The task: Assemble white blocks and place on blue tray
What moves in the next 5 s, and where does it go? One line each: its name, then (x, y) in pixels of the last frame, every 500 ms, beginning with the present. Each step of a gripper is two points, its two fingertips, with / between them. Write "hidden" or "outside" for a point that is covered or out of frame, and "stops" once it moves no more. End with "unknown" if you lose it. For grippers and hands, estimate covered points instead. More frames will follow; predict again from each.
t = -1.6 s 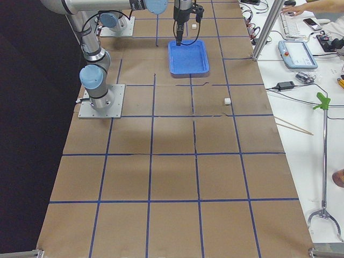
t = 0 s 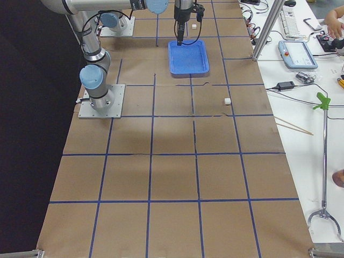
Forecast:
small white block: (194, 26) hidden hidden hidden hidden hidden (194, 27) (196, 31) (192, 41) (189, 49) (188, 54)
robot's left gripper: outside (193, 1)/(193, 7) (199, 15)/(198, 21) (199, 21)/(198, 27) (195, 25)/(195, 30) (194, 27)/(194, 30) (197, 26)/(196, 29) (198, 31)/(196, 33) (194, 42)/(189, 43) (192, 51)/(187, 52) (190, 56)/(185, 57)
robot's right gripper: (180, 34)/(181, 45) (181, 35)/(189, 44) (179, 40)/(193, 46) (185, 51)/(201, 55) (206, 63)/(223, 64) (223, 79)/(239, 78) (225, 89)/(240, 88) (225, 96)/(240, 96) (221, 100)/(235, 100) (220, 102)/(234, 101) (223, 102)/(230, 101)

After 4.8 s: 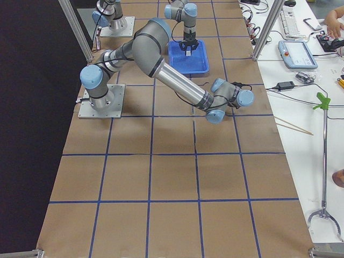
small white block: hidden hidden hidden hidden hidden hidden (198, 61) (194, 61) (190, 61) stops
robot's left gripper: (190, 56)/(186, 56) (191, 56)/(184, 57) (193, 53)/(182, 54) (194, 52)/(182, 53) (196, 33)/(184, 35) (189, 10)/(177, 12) (185, 1)/(172, 4) outside outside outside outside
robot's right gripper: (221, 102)/(231, 101) (224, 101)/(229, 101) (227, 98)/(232, 98) (223, 88)/(228, 88) (209, 79)/(215, 78) (201, 66)/(207, 66) (193, 59)/(198, 59) (188, 60)/(193, 60) stops

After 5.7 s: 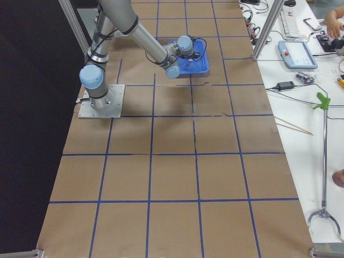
robot's right gripper: (188, 59)/(193, 59) (189, 59)/(193, 59) (188, 60)/(193, 60) (188, 60)/(193, 60) (188, 60)/(193, 60) (188, 60)/(193, 60) (188, 60)/(193, 60) (188, 60)/(193, 60) (187, 59)/(194, 60) (188, 57)/(200, 58) (189, 55)/(201, 59)

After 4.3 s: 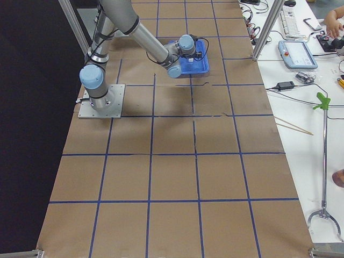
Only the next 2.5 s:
robot's right gripper: (188, 58)/(198, 58) (189, 55)/(201, 58) (190, 56)/(199, 63) (187, 53)/(191, 64) (183, 42)/(183, 53) (180, 37)/(180, 47)

